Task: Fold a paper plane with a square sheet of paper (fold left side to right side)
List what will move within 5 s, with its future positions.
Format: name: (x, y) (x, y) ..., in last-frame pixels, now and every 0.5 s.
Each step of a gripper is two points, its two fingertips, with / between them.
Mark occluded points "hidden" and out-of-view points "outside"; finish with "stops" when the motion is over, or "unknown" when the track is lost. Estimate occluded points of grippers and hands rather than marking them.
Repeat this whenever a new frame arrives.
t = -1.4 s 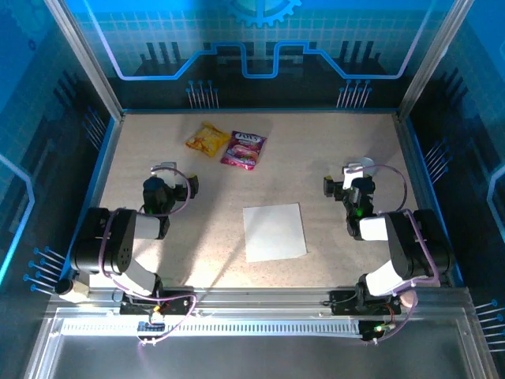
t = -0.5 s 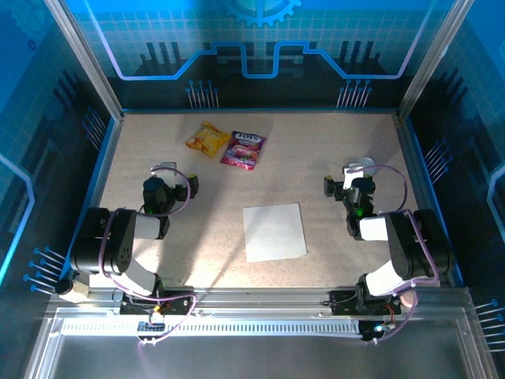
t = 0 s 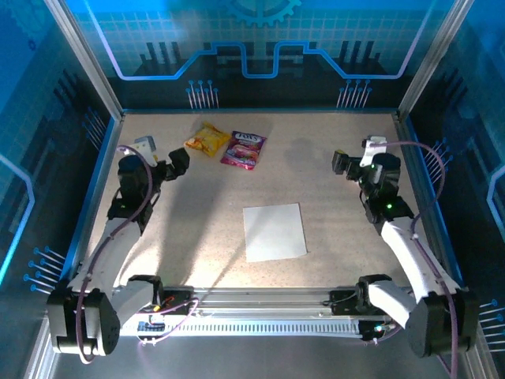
white square paper sheet: (274, 232) (272, 230) (270, 228) (268, 227) (263, 219) (263, 219) (263, 219) (263, 217) (263, 217) (274, 210) (267, 207)
robot's left gripper: (157, 157)/(182, 150) (198, 215)/(217, 203) (208, 231)/(227, 217) (206, 234)/(225, 220) (211, 233)/(226, 221) (238, 228)/(248, 222) (243, 232)/(254, 226) (244, 232)/(255, 226) (242, 229)/(255, 222) (223, 210)/(236, 201) (234, 201)/(242, 198)
robot's right gripper: (340, 152)/(370, 154) (282, 217)/(304, 213) (257, 234)/(281, 230) (247, 227)/(271, 226) (245, 214)/(269, 212) (268, 197)/(293, 194) (267, 204)/(291, 198) (264, 212)/(287, 205) (269, 213)/(278, 210) (276, 206)/(281, 205) (275, 200)/(277, 200)

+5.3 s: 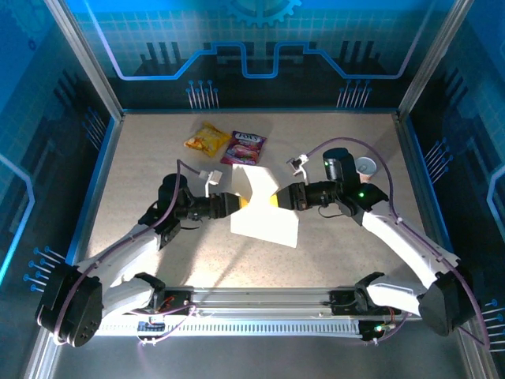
white square paper sheet: (264, 205) (258, 217) (252, 229) (250, 235) (249, 237) (253, 236) (257, 235) stops
robot's left gripper: (242, 205)/(247, 203) (240, 202)/(241, 202) (235, 222)/(235, 222) (229, 230)/(229, 230) (227, 232)/(232, 230) (236, 227)/(245, 223) (252, 231)/(262, 228) (257, 232)/(259, 232) stops
robot's right gripper: (270, 201)/(272, 201) (273, 206)/(278, 206) (284, 214)/(298, 216) (282, 229)/(283, 229) (274, 238)/(274, 238) (273, 238)/(274, 238) (273, 238)/(273, 238) (271, 237)/(272, 237) (275, 230)/(275, 230) (270, 232)/(276, 233) (263, 233)/(268, 235)

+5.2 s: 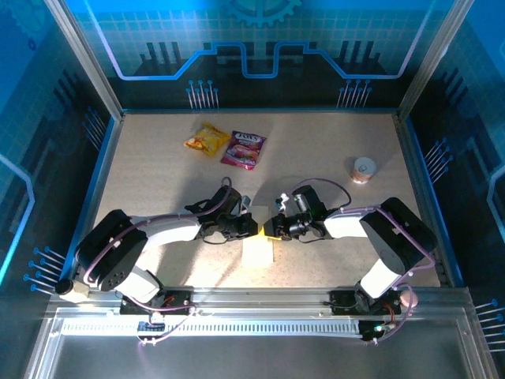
robot's left gripper: (257, 233)/(258, 233) (246, 231)/(259, 229) (239, 235)/(254, 233) (245, 236)/(253, 235) stops
robot's right gripper: (262, 233)/(266, 235) (265, 234)/(265, 234) (266, 234)/(266, 234) (266, 236)/(271, 237) (278, 227)/(287, 228) (287, 227)/(297, 229) (288, 230)/(297, 231) (288, 231)/(298, 232) (287, 231)/(296, 232) (279, 237)/(280, 237) (268, 240)/(269, 240)

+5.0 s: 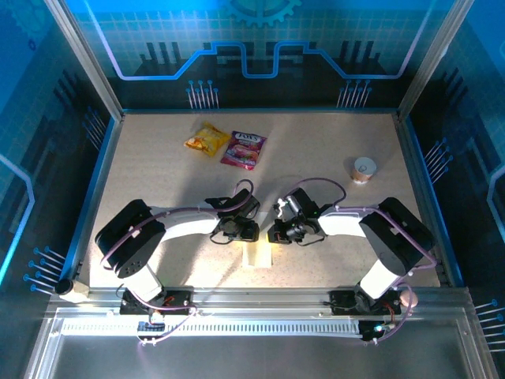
robot's left gripper: (244, 236)/(254, 237) (240, 232)/(253, 232) (250, 230)/(254, 230) (249, 237)/(251, 237) (240, 240)/(242, 239) (240, 232)/(241, 232) (249, 237)/(250, 237) (250, 239)/(251, 239) (251, 239)/(252, 239) (251, 239)/(252, 239) (248, 244)/(248, 244)
robot's right gripper: (268, 240)/(269, 240) (268, 241)/(269, 241) (269, 242)/(269, 242) (269, 242)/(269, 242) (269, 243)/(269, 243) (269, 242)/(269, 242) (268, 242)/(269, 242) (268, 241)/(268, 241) (263, 234)/(264, 234) (258, 231)/(258, 231) (259, 231)/(259, 231)

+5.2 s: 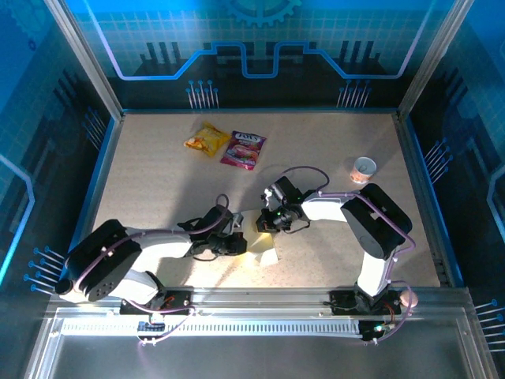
robot's left gripper: (246, 249)/(246, 249) (242, 239)/(243, 239) (251, 240)/(251, 240) (254, 246)/(255, 246) (251, 253)/(252, 253) (243, 265)/(244, 265) (249, 253)/(250, 252) (256, 257)/(257, 257) (252, 267)/(253, 267) (243, 263)/(244, 262) (250, 242)/(250, 242)

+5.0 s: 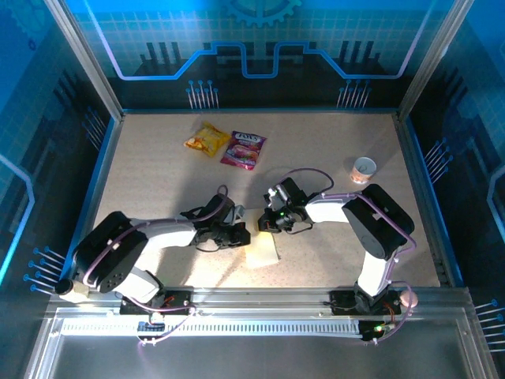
robot's left gripper: (250, 242)/(250, 242) (251, 244)/(252, 244) (252, 245)/(252, 245) (252, 246)/(252, 245) (253, 236)/(254, 236) (252, 234)/(253, 234) (249, 229)/(250, 228) (248, 225)/(248, 225) (243, 213)/(243, 213) (240, 207)/(240, 207) (251, 220)/(252, 219)
robot's right gripper: (260, 230)/(261, 230) (262, 229)/(263, 229) (269, 241)/(270, 241) (266, 251)/(267, 251) stops

